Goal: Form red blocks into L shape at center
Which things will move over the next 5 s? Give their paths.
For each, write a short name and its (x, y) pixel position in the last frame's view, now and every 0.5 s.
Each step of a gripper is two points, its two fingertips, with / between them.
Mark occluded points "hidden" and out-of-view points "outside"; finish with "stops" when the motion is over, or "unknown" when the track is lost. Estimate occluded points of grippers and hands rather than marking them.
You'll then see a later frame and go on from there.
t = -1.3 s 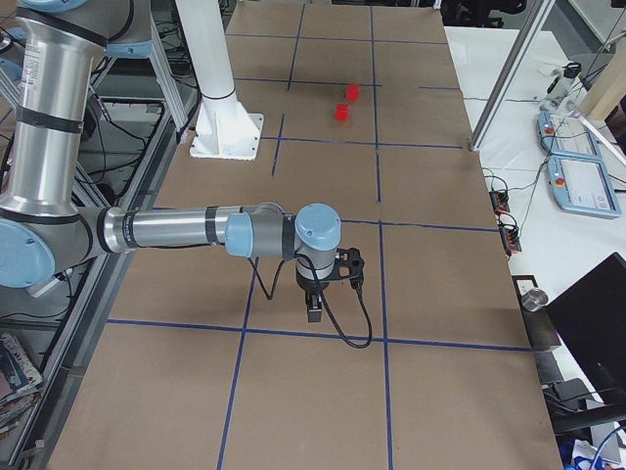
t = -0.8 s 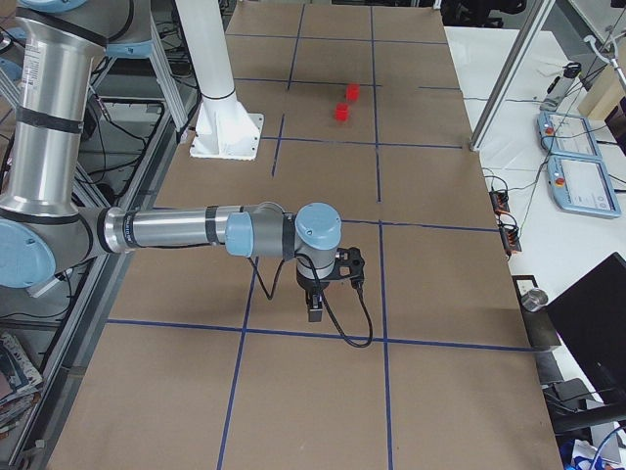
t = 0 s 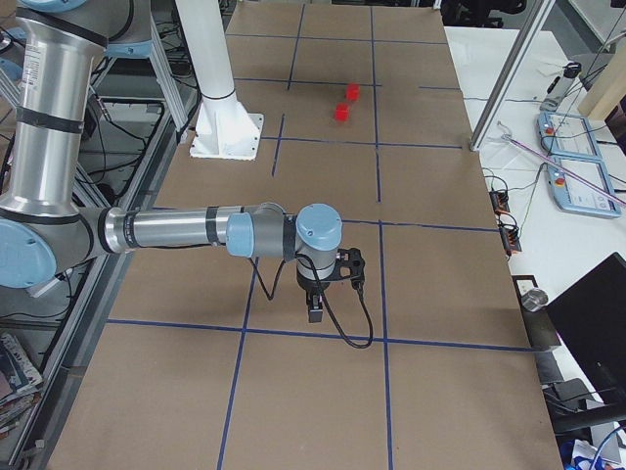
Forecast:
red block: hidden hidden hidden (325, 267) (325, 267) (325, 267) (325, 267) (328, 253) (330, 229) (330, 188) (330, 147)
robot's right gripper: (310, 283)/(313, 316) (311, 282)/(313, 315) (314, 279)/(319, 312) (325, 264)/(329, 294) (331, 244)/(329, 270) (335, 247)/(333, 272) (330, 251)/(329, 275) (326, 257)/(326, 273) (336, 213)/(337, 226) (337, 159)/(337, 171) (331, 135)/(330, 145)

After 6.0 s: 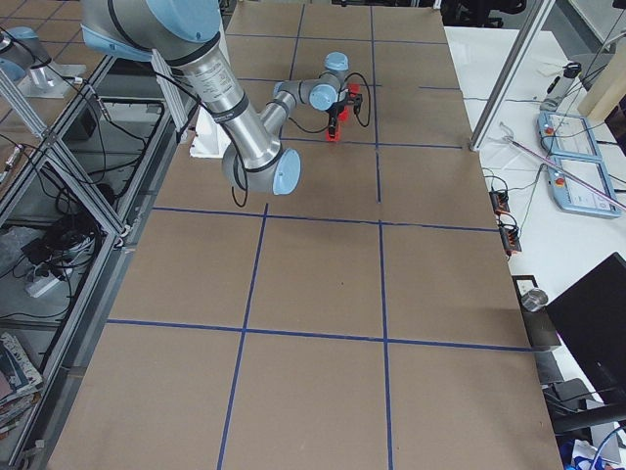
robot's left gripper: outside/(340, 7) (344, 1)/(340, 7) (344, 1)/(340, 7) (344, 1)/(339, 7) (349, 9)/(345, 14) (351, 40)/(348, 45) (350, 75)/(347, 84) (344, 93)/(341, 104) (343, 102)/(340, 113) (342, 108)/(340, 115) (348, 111)/(346, 118)
robot's right gripper: (333, 128)/(332, 137) (334, 130)/(333, 139) (333, 131)/(332, 140) (332, 129)/(330, 140) (338, 119)/(336, 134) (344, 126)/(343, 144) (343, 142)/(343, 161) (341, 148)/(341, 167) stops

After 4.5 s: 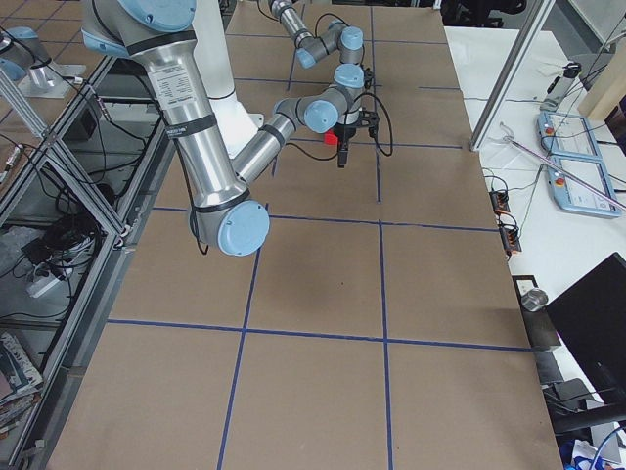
robot's left gripper: (342, 107)/(340, 115) (347, 111)/(345, 117) (358, 120)/(356, 128) (352, 128)/(351, 136) (347, 131)/(346, 139) (345, 132)/(344, 140) (344, 133)/(343, 140) (344, 132)/(343, 140) (344, 132)/(343, 140) (345, 127)/(344, 140) (355, 115)/(354, 127)
robot's right gripper: (341, 147)/(341, 166) (345, 148)/(344, 168) (348, 154)/(347, 174) stops

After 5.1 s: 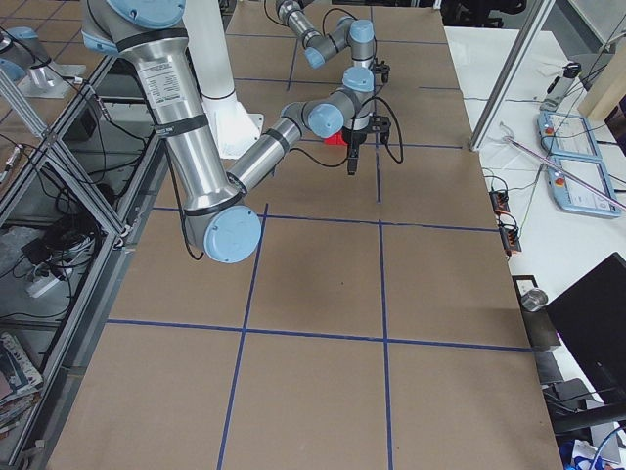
robot's left gripper: (359, 107)/(358, 119) (364, 83)/(361, 93) (359, 79)/(356, 89) (353, 85)/(351, 95) (351, 86)/(350, 96) (350, 86)/(349, 96) (352, 87)/(351, 94) (356, 93)/(359, 100) (347, 104)/(356, 109) (342, 111)/(353, 113) (338, 116)/(351, 118)

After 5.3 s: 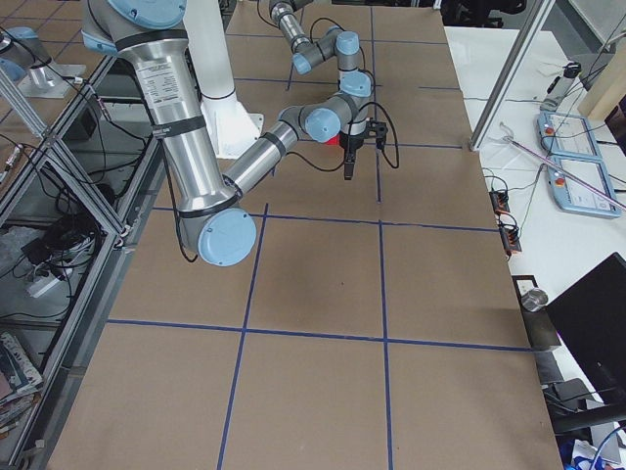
robot's left gripper: (339, 120)/(351, 121) (339, 123)/(352, 124) (340, 126)/(352, 126) (338, 125)/(351, 126) (337, 126)/(349, 126) (337, 126)/(349, 127) (337, 127)/(349, 128) (332, 124)/(353, 126) (334, 114)/(355, 115) (343, 93)/(364, 97) (354, 66)/(370, 74)
robot's right gripper: (349, 159)/(347, 179) (349, 158)/(347, 178) (349, 159)/(347, 179) (349, 159)/(347, 179) (348, 160)/(347, 180) (348, 160)/(347, 179) (348, 160)/(347, 180) (348, 160)/(347, 180) (348, 160)/(347, 180) (354, 161)/(353, 181) (368, 182)/(368, 204)

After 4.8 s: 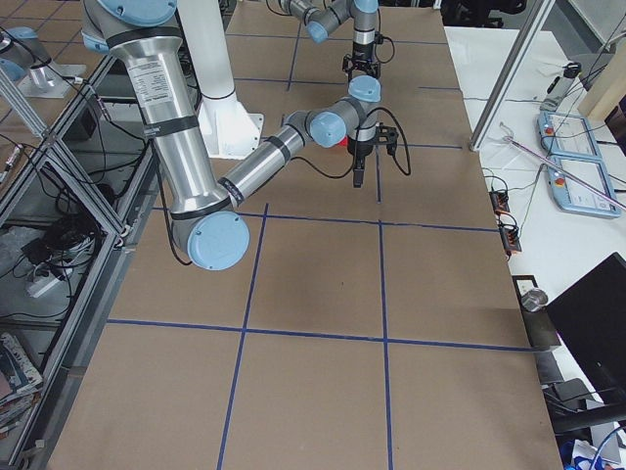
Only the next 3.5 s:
robot's left gripper: (350, 76)/(368, 83) (362, 47)/(371, 57) (372, 7)/(373, 18) outside outside outside outside outside
robot's right gripper: (361, 171)/(361, 192) (378, 199)/(380, 224) (391, 227)/(393, 257) (383, 252)/(384, 284) (362, 273)/(363, 305) (343, 286)/(343, 319) (332, 285)/(331, 319) (328, 287)/(326, 321)

